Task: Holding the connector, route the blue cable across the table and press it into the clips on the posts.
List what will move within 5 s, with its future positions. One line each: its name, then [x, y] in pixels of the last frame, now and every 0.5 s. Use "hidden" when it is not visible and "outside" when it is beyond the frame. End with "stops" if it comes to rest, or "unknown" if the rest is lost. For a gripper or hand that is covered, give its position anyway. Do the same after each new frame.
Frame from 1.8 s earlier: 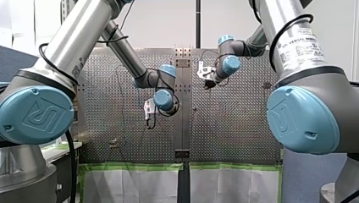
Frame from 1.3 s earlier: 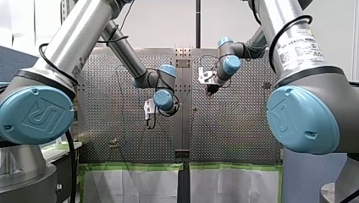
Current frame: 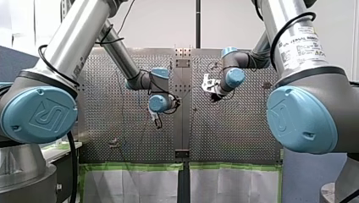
robot's left gripper: [178, 100] [186, 111] [185, 109] [185, 109] [184, 112] [182, 110] [180, 107] [181, 113] [183, 107] [192, 107] [199, 103]
robot's right gripper: [213, 99] [217, 103] [223, 107] [232, 111] [233, 112] [234, 110] [237, 107] stops

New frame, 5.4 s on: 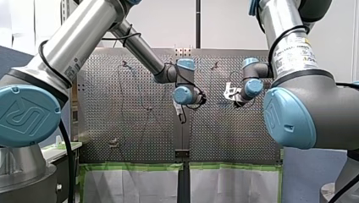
thin blue cable with connector: [163, 98] [163, 98] [163, 98] [163, 98] [163, 97] [163, 96] [163, 94] [163, 92] stops
robot's left gripper: [204, 97] [210, 103] [212, 101] [210, 107] [213, 107] [213, 102] [212, 88] [210, 79] [207, 75] [206, 70] [203, 68]
robot's right gripper: [236, 104] [231, 102] [231, 103] [230, 102] [230, 102] [230, 92] [228, 80] [230, 60] stops

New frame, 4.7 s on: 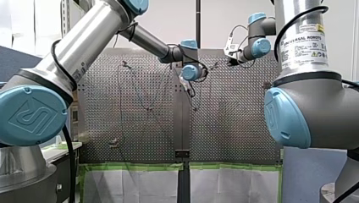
robot's left gripper: [205, 70] [202, 68] [204, 70] [205, 74] [204, 62] [195, 51] [185, 43] [184, 69] [184, 97] [178, 120] [170, 131]

